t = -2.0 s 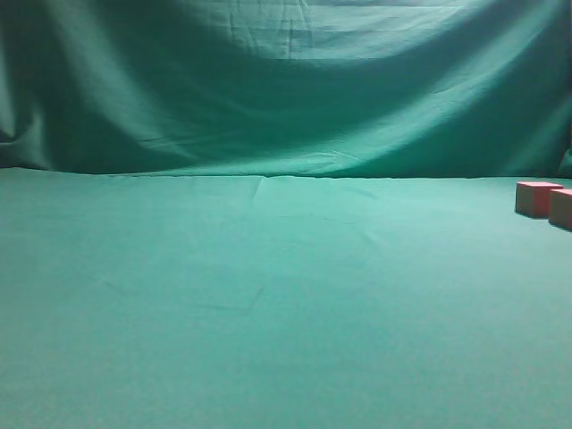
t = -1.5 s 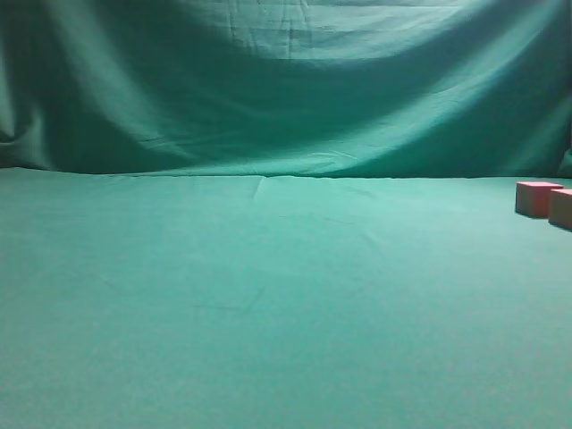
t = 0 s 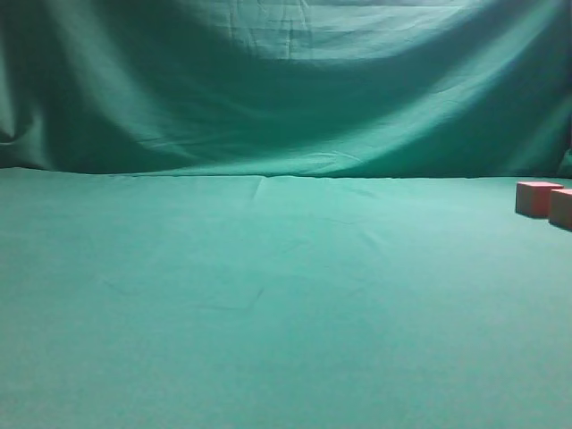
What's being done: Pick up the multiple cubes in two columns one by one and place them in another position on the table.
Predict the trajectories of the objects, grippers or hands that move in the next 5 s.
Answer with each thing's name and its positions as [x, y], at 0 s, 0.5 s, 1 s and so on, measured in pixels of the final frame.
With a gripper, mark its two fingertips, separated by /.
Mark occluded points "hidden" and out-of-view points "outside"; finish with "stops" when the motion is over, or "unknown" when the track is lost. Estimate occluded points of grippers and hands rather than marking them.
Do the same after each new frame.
pink cube: hidden hidden [512, 16] [426, 98] [380, 156] [356, 189] [349, 202] stops
black robot gripper: outside outside [482, 20]/[523, 18] [396, 112]/[436, 107] [356, 169]/[389, 165] [336, 204]/[366, 197] [330, 213]/[361, 206] [319, 199]/[367, 189] [308, 184]/[373, 171] [294, 128]/[359, 121] outside

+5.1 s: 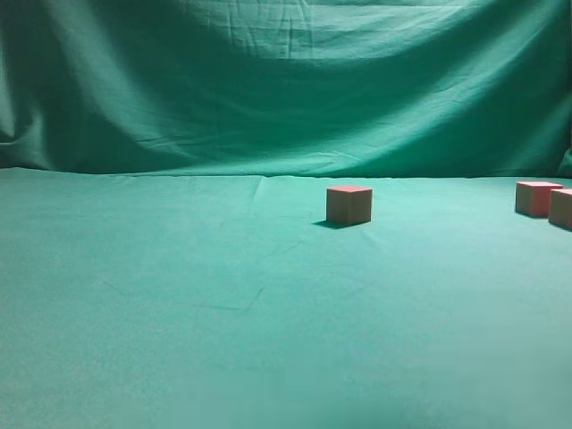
pink cube: hidden hidden hidden hidden hidden hidden hidden hidden [273, 118] [281, 158] [286, 182]
black robot gripper: outside outside outside outside outside outside outside outside [273, 131]/[286, 122] [283, 171]/[293, 161] [288, 194]/[297, 184]

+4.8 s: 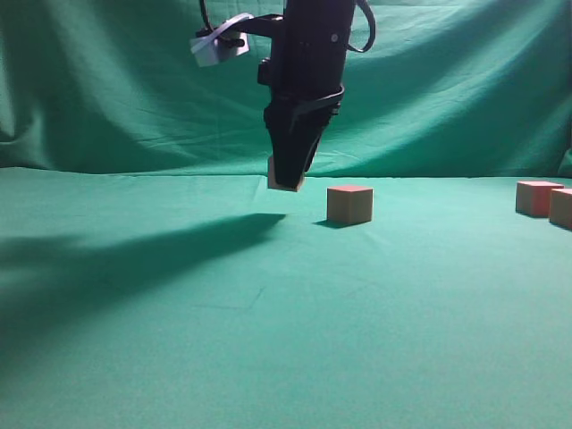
pink cube: [285, 173] [288, 195] [292, 198] [296, 198] stops
black robot gripper: [287, 186]/[296, 176] [289, 207]/[299, 197] [293, 210]/[303, 199] [297, 212]/[306, 201] [297, 212]/[306, 201] [299, 214]/[314, 190] [301, 125]/[333, 105] [302, 75]/[344, 57] outside outside outside

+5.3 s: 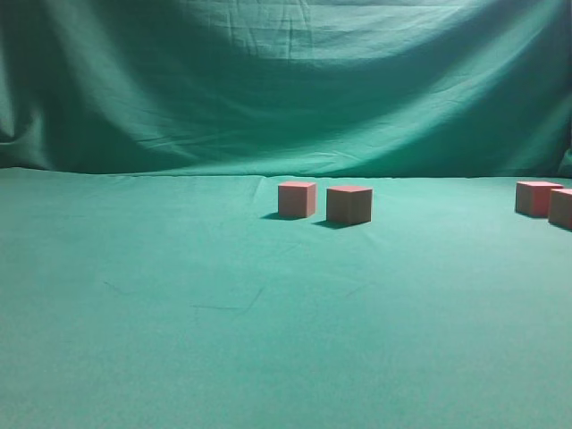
pink cube: hidden hidden hidden hidden [278, 39] [230, 121] [237, 167] [244, 191] [243, 200] stops
black robot gripper: outside outside outside [532, 154]/[558, 149] [244, 58]/[293, 48] [205, 140]/[248, 131] [217, 185]/[256, 177] [225, 209]/[264, 201] [222, 216]/[265, 207] [217, 198]/[265, 188] [214, 156]/[259, 147]

